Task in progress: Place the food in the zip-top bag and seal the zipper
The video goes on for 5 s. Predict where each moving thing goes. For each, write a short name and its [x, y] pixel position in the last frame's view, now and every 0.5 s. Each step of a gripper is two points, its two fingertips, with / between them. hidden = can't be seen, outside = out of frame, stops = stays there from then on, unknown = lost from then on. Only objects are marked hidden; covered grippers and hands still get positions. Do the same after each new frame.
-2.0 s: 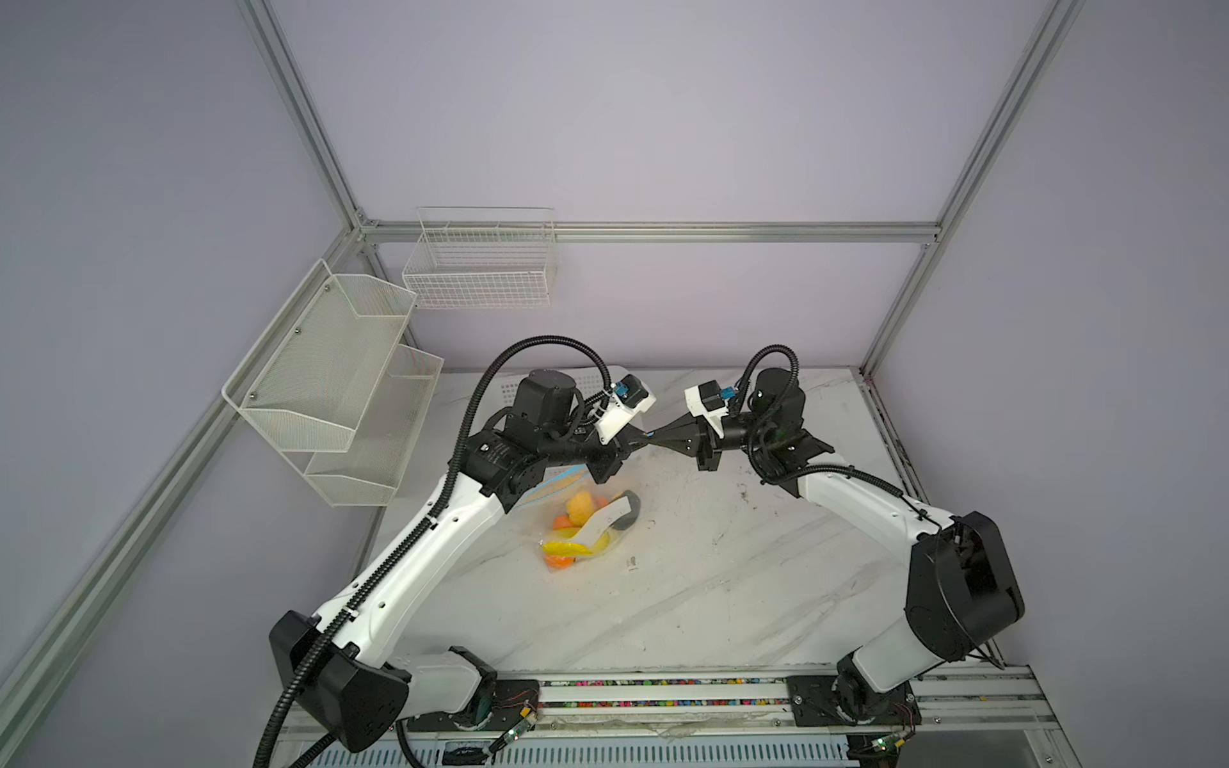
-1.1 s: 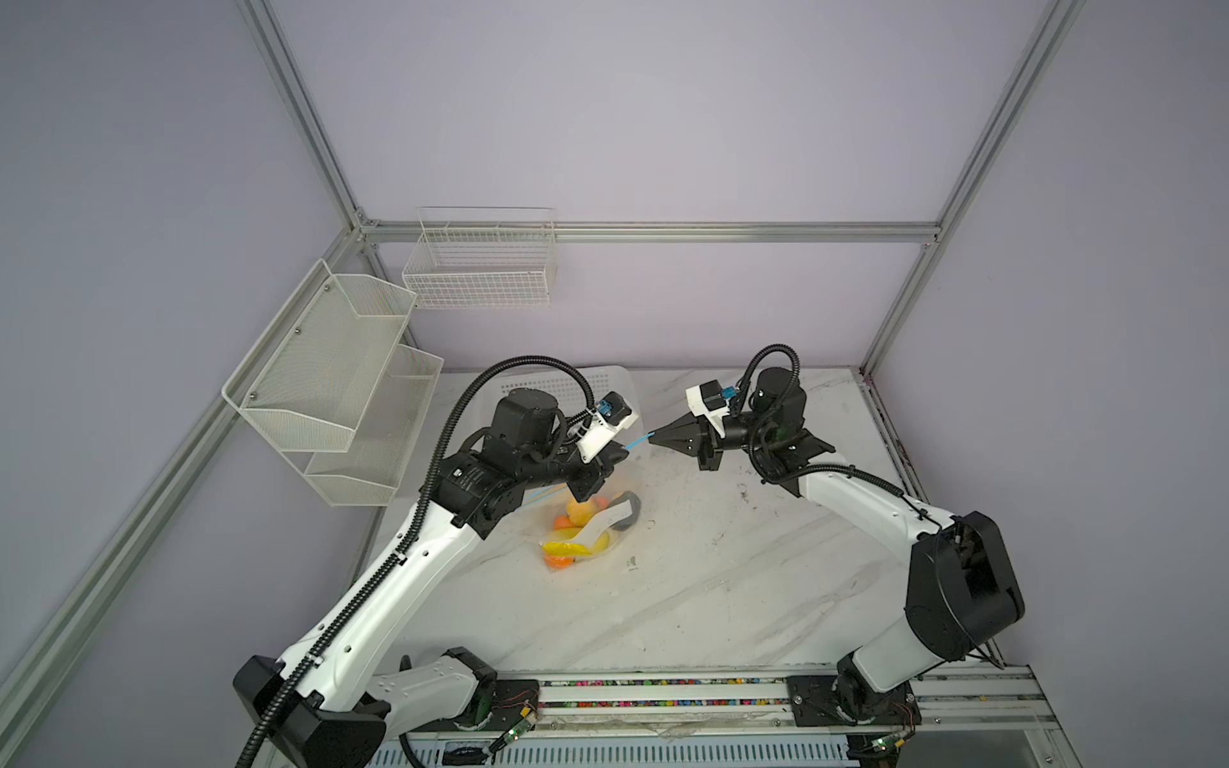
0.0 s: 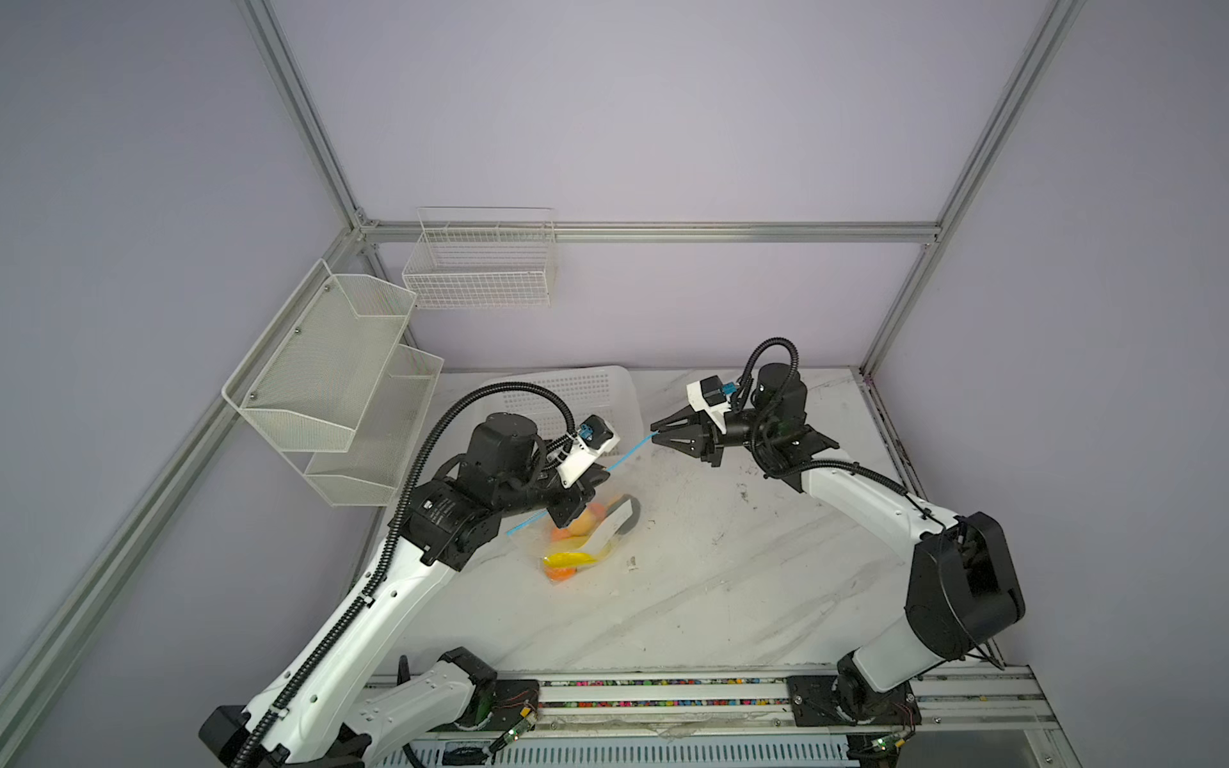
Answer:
clear zip-top bag with blue zipper, filled with food: [580, 518] [582, 522] [582, 522] [582, 520] [584, 516] [592, 513] [598, 512] [600, 510] stops
left gripper: [609, 472]/[611, 476] [616, 474]/[616, 478] [616, 474]/[616, 478] [614, 474]/[614, 478] [609, 468]/[611, 472] [599, 472]/[599, 476] [588, 482]/[588, 485] [579, 489]/[579, 493] stops
right gripper: [651, 426]/[651, 440] [636, 430]/[641, 459] [630, 445]/[634, 457] [630, 447]/[632, 451] [636, 440]/[638, 445] [643, 432]/[643, 438] [645, 428]/[646, 434] stops

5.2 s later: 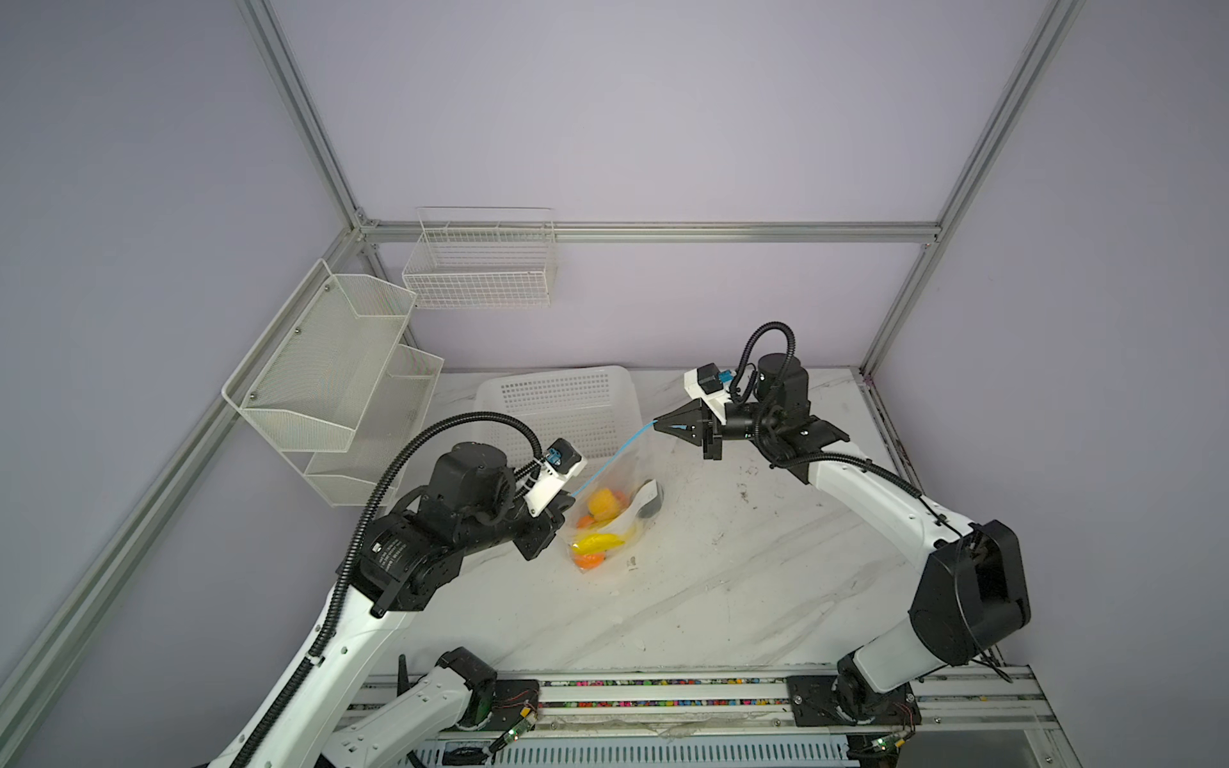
clear zip-top bag with blue zipper, filled with food: [609, 503] [649, 488] [677, 510] [682, 508] [684, 493] [691, 483] [698, 474] stops
left gripper: [574, 495]/[574, 499] [586, 488]/[586, 492] [593, 472]/[608, 489] [590, 470]/[630, 480] [583, 477]/[634, 477] [582, 481]/[634, 481] [582, 485]/[634, 485] [586, 490]/[638, 490] stops
right gripper: [653, 420]/[653, 426] [688, 420]/[688, 426] [714, 438]/[714, 444] [721, 438]/[721, 444] [727, 427]/[728, 433] [733, 418]/[735, 426] [731, 421]/[732, 431] [697, 470]/[684, 482] [684, 493]/[670, 507] [680, 491]/[663, 504] [673, 482]/[653, 493]

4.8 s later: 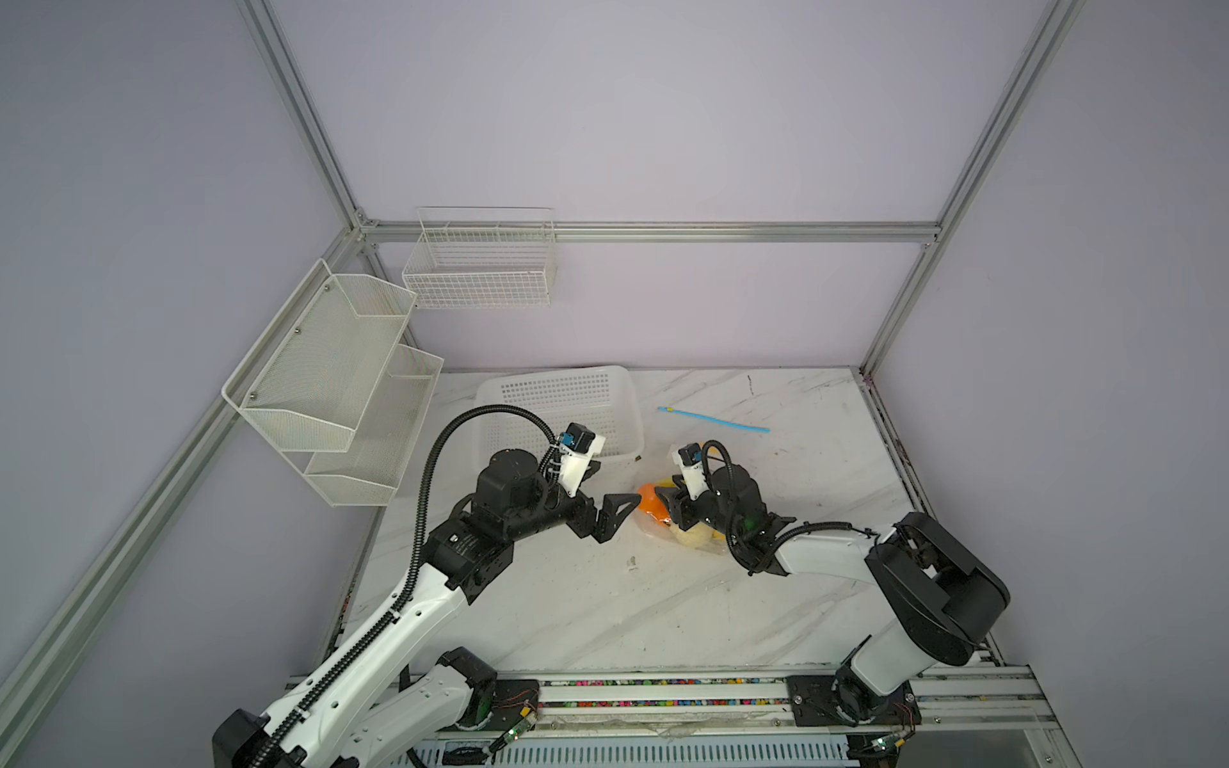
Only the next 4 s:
left gripper: [588, 495]/[639, 495] [587, 499]/[639, 499] [579, 499]/[629, 498] [541, 494]/[587, 491] [489, 486]/[529, 481] [463, 481]/[500, 475] stops
right gripper: [674, 478]/[655, 490] [671, 486]/[650, 497] [688, 460]/[659, 470] [730, 450]/[698, 457] [786, 448]/[751, 451] [818, 444]/[781, 445] [821, 438]/[784, 440] stops

